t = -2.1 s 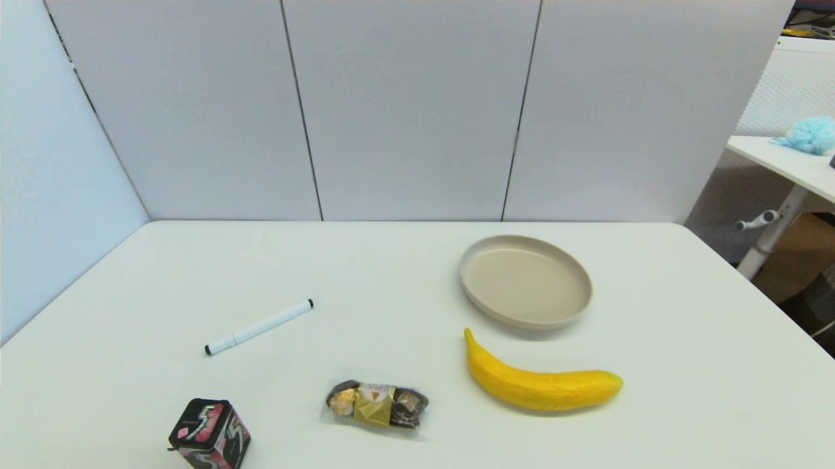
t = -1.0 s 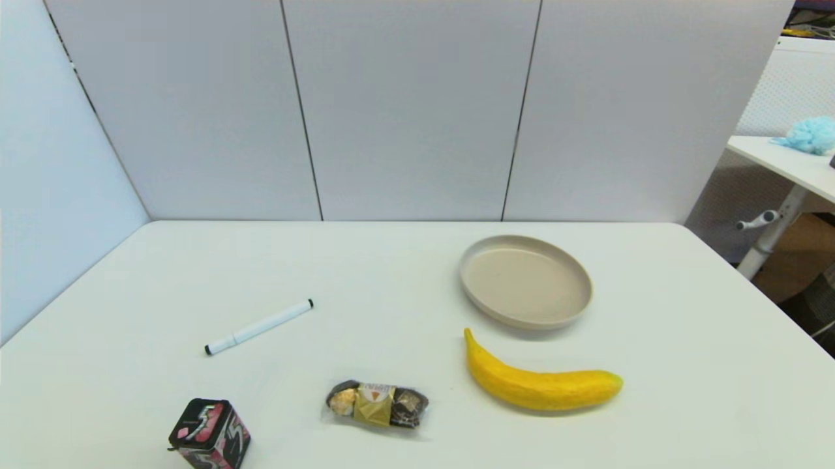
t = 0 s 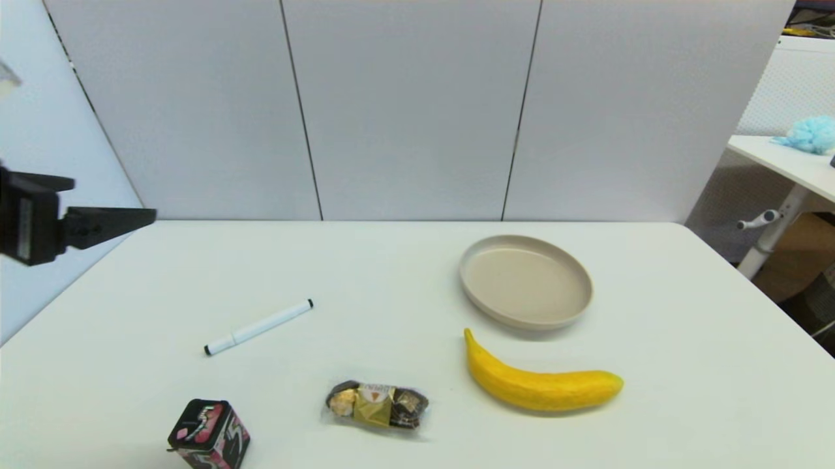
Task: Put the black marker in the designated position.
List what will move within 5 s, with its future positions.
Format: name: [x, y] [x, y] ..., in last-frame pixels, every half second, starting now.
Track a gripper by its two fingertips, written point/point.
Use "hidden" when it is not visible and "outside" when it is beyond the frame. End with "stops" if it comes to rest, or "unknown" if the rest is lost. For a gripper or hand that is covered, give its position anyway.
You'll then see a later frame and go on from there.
robot's left gripper: [78, 179]/[156, 209] [222, 231]/[266, 253] [230, 280]/[266, 308] [242, 294]/[271, 326] [252, 305]/[280, 337] [252, 306]/[280, 339] [249, 303]/[277, 340] [252, 296]/[280, 333] [253, 298]/[281, 336] [255, 301]/[284, 340] [260, 309]/[276, 330]

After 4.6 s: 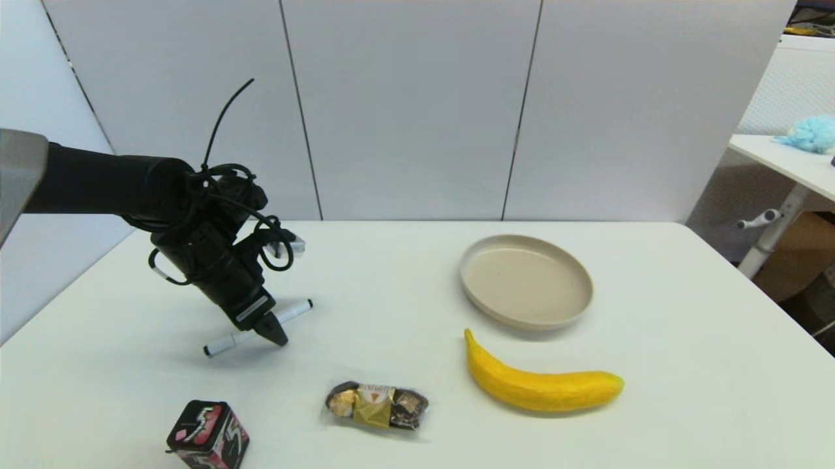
white marker with black ends: [258, 327] [258, 326] [261, 316] [304, 257] [389, 215] [430, 197] [471, 185] [488, 180] [490, 180] [491, 186] [492, 194]
robot's left gripper: [256, 302]/[284, 340] [261, 311]/[275, 328] [268, 311]/[271, 315] [303, 243]/[307, 247] [398, 206]/[402, 210] [442, 183]/[447, 187] [474, 179]/[478, 182] [493, 177]/[498, 180] [495, 177]/[500, 181] [498, 185]/[503, 189] [498, 189]/[503, 193]

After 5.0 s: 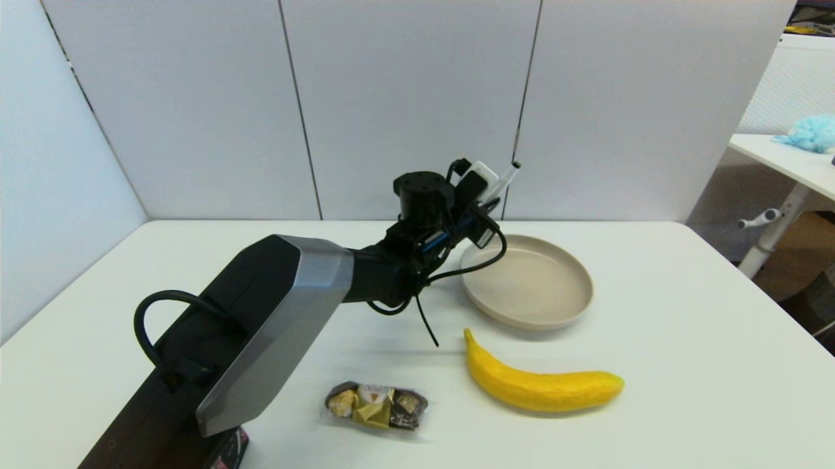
white marker with black ends: [492, 194] [487, 208] [482, 223] [476, 235] [459, 226] stops
robot's left gripper: [498, 189]/[503, 193] [494, 201]/[498, 205] [491, 205]/[495, 209] [483, 199]/[499, 213] [470, 183]/[501, 211] [448, 145]/[488, 180] [341, 130]/[396, 181] [89, 229]/[172, 298] outside/[31, 382] outside/[59, 441] outside

